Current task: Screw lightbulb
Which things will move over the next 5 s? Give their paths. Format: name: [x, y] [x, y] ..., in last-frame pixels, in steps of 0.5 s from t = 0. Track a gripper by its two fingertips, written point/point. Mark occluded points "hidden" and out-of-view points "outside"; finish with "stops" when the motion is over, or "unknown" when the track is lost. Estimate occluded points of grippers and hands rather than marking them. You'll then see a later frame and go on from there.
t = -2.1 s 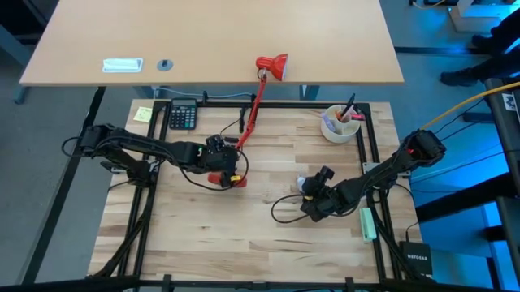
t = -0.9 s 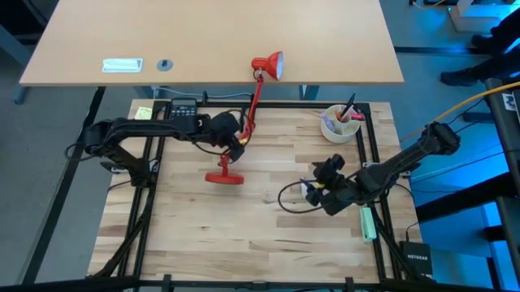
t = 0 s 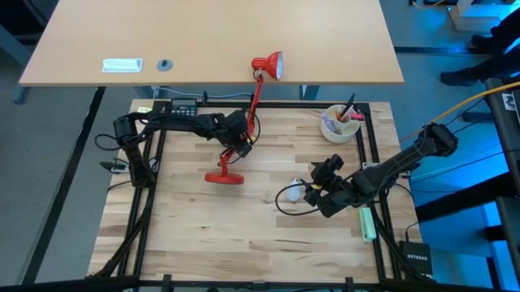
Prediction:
red desk lamp: [246, 119] [261, 132] [265, 128] [268, 126] [268, 133] [269, 140] [269, 146] stops
robot's left gripper: [239, 140]/[245, 146] [243, 143]/[244, 144] [243, 139]/[244, 139] [247, 140]/[247, 141] [253, 162]/[253, 163] [251, 163]/[251, 165] [250, 160]/[252, 169] [246, 153]/[249, 165] [232, 152]/[234, 165] [217, 156]/[218, 164] [212, 167]/[212, 168]
robot's right gripper: [301, 179]/[312, 163] [301, 179]/[312, 163] [301, 178]/[312, 163] [297, 178]/[308, 162] [280, 173]/[289, 155] [268, 160]/[275, 141] [266, 160]/[272, 141] [266, 160]/[272, 141] [277, 166]/[283, 146] [307, 177]/[311, 158] [313, 174]/[313, 167]

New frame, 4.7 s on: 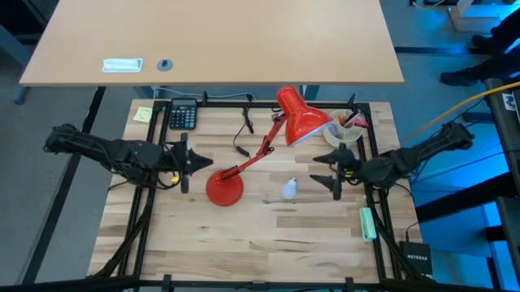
robot's left gripper: [213, 160]/[214, 161] [208, 167]/[208, 167] [203, 170]/[203, 171] [197, 172]/[197, 173] [199, 167]/[199, 167] stops
robot's right gripper: [310, 176]/[314, 159] [314, 173]/[314, 170] [319, 184]/[318, 182] [322, 172]/[322, 171] stops

